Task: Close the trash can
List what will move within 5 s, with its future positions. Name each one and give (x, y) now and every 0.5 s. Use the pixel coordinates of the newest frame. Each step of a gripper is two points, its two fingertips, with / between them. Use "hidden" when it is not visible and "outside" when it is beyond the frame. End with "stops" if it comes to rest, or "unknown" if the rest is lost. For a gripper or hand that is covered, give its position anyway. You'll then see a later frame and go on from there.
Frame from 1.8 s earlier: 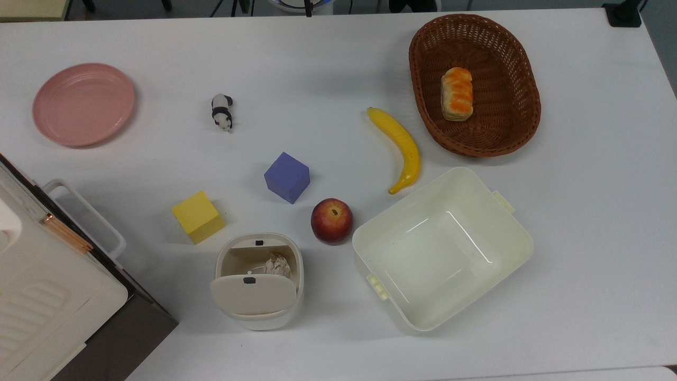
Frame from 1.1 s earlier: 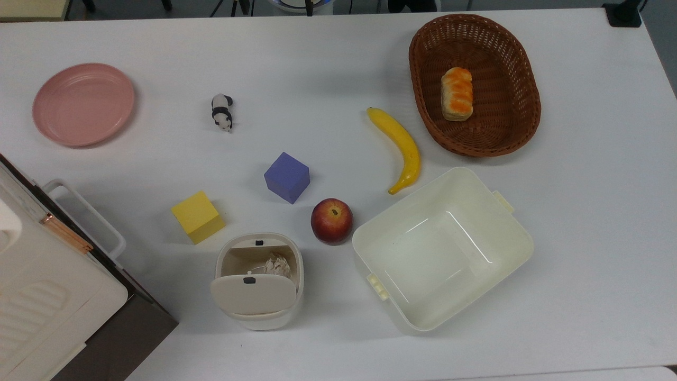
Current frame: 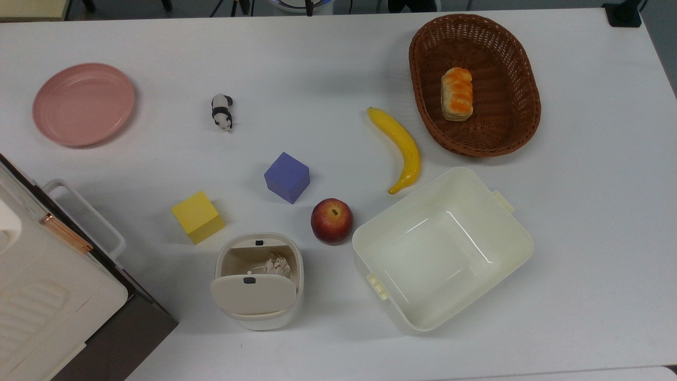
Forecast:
gripper: (249, 12)/(308, 14) (262, 24)/(294, 25) (275, 51)/(276, 51) (257, 121)/(258, 121) (231, 172)/(236, 172) (232, 219)/(233, 219) (222, 243)/(223, 243) (219, 262)/(220, 262) (244, 274)/(244, 274) (255, 278)/(255, 278) (251, 277)/(251, 277)

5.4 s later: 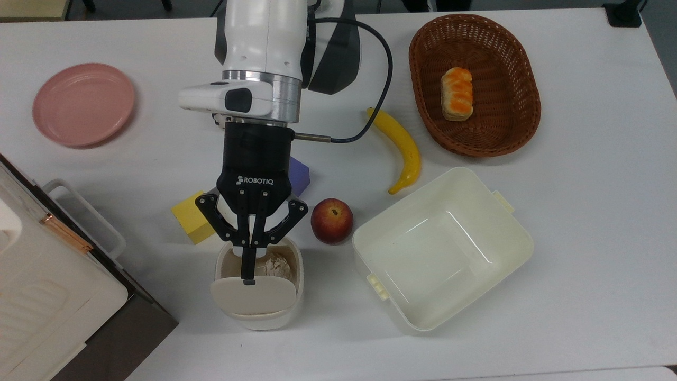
gripper: (246, 278)/(246, 278) (244, 289)/(245, 289) (244, 291)/(245, 291) (248, 295)/(249, 295) (248, 282)/(248, 282) (249, 281)/(249, 281) (253, 276)/(254, 276) (256, 267)/(257, 267) (254, 260)/(255, 260) stops

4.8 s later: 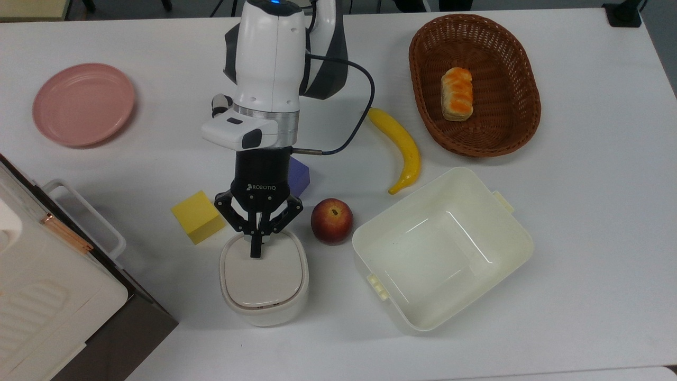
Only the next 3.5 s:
gripper: (255, 257)/(255, 257) (237, 245)/(238, 245) (223, 158)/(223, 158) (272, 67)/(274, 67) (266, 43)/(303, 39) (239, 27)/(299, 21) (247, 27)/(306, 24) (243, 28)/(302, 26)

